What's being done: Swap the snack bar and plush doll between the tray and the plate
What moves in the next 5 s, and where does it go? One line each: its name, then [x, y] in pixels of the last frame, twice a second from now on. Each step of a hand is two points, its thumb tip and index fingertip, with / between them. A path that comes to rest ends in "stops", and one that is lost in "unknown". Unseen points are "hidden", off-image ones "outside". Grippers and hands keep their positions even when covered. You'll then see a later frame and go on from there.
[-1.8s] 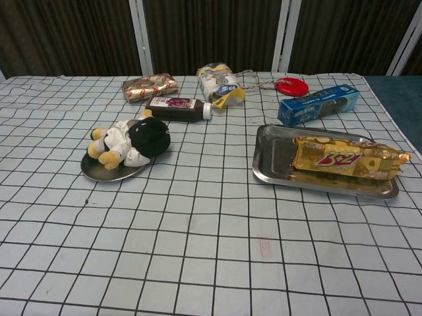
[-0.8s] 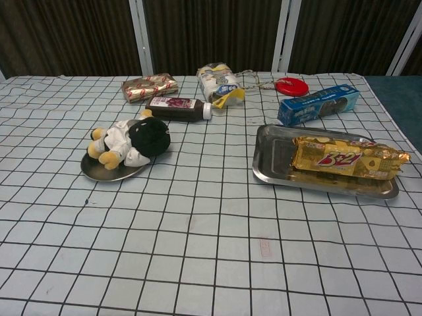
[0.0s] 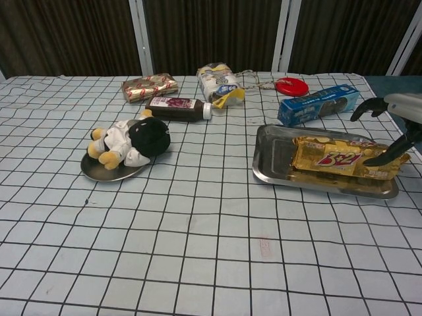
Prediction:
gold 3+2 snack pack: [349, 158] [350, 159] [342, 155] [303, 151] [245, 165] [220, 154] [218, 131] [213, 133] [210, 136] stops
right robot hand: [363, 163]/[351, 120] [354, 166]/[351, 133] [340, 164]/[343, 137] [302, 160]/[305, 133] [248, 174]/[248, 147] [223, 162]/[225, 136] [219, 138]/[224, 115] [216, 142]/[210, 97] [224, 135]/[209, 72] outside outside

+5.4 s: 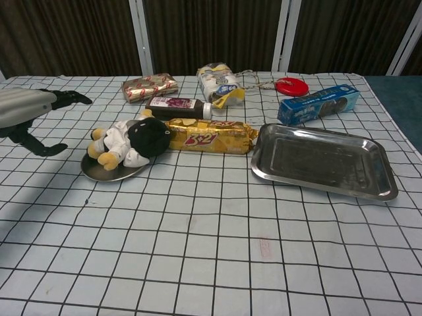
black and white plush doll: [129, 142] [130, 142] [131, 143] [128, 136] [123, 130] [134, 155] [174, 180] [203, 188] [211, 188] [222, 187] [222, 187]
left robot hand: [67, 145]/[92, 102] [97, 149]/[119, 108] [116, 155]/[138, 114] [119, 146]/[137, 110] [116, 135]/[129, 104] [122, 161]/[139, 124] [166, 187]/[179, 150] [196, 194]/[209, 158] [200, 192]/[213, 153] [190, 180]/[210, 125] [211, 147]/[231, 95]

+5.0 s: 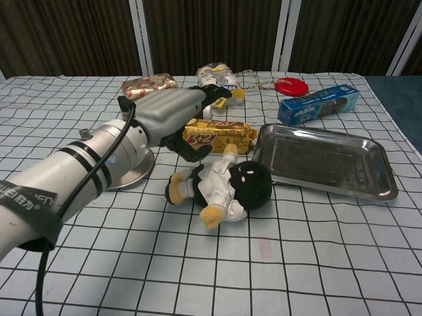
gold 3+2 snack pack: [210, 136] [210, 136] [210, 136] [207, 138] [197, 145] [188, 143] [160, 125] [105, 117] [74, 141] [83, 156] [87, 166]
round metal plate: [119, 165] [119, 165] [119, 165] [119, 165] [114, 167] [108, 171] stops
left robot hand: [211, 147]/[231, 95] [233, 156]/[253, 113] [239, 149]/[256, 107] [235, 148]/[243, 131] [227, 139]/[232, 129] [217, 125]/[220, 117] [187, 104]/[192, 97] [134, 93]/[141, 85] [104, 114]/[108, 107] [111, 129]/[115, 122] [116, 138]/[124, 125]

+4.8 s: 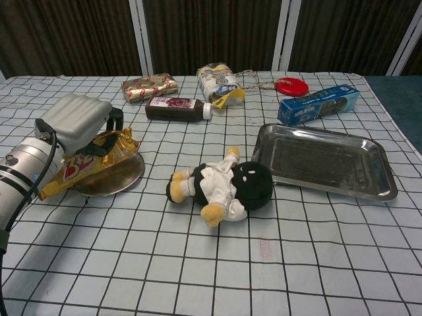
gold 3+2 snack pack: [88, 163] [85, 171] stops
black and white plush doll: [222, 187] [222, 187] [222, 187] [222, 187] [222, 187] [221, 186] [222, 175] [249, 127] [334, 101] [334, 131] [337, 151]
left robot hand: [115, 136]/[119, 129] [118, 141]/[133, 118] [78, 116]/[98, 78] outside outside outside outside outside outside outside outside
right robot hand: outside outside outside [421, 161]/[380, 91] [322, 196]/[274, 119] [244, 209]/[210, 146] [235, 208]/[208, 151] [256, 155]/[241, 101] [335, 128]/[327, 72] [351, 145]/[331, 89] outside

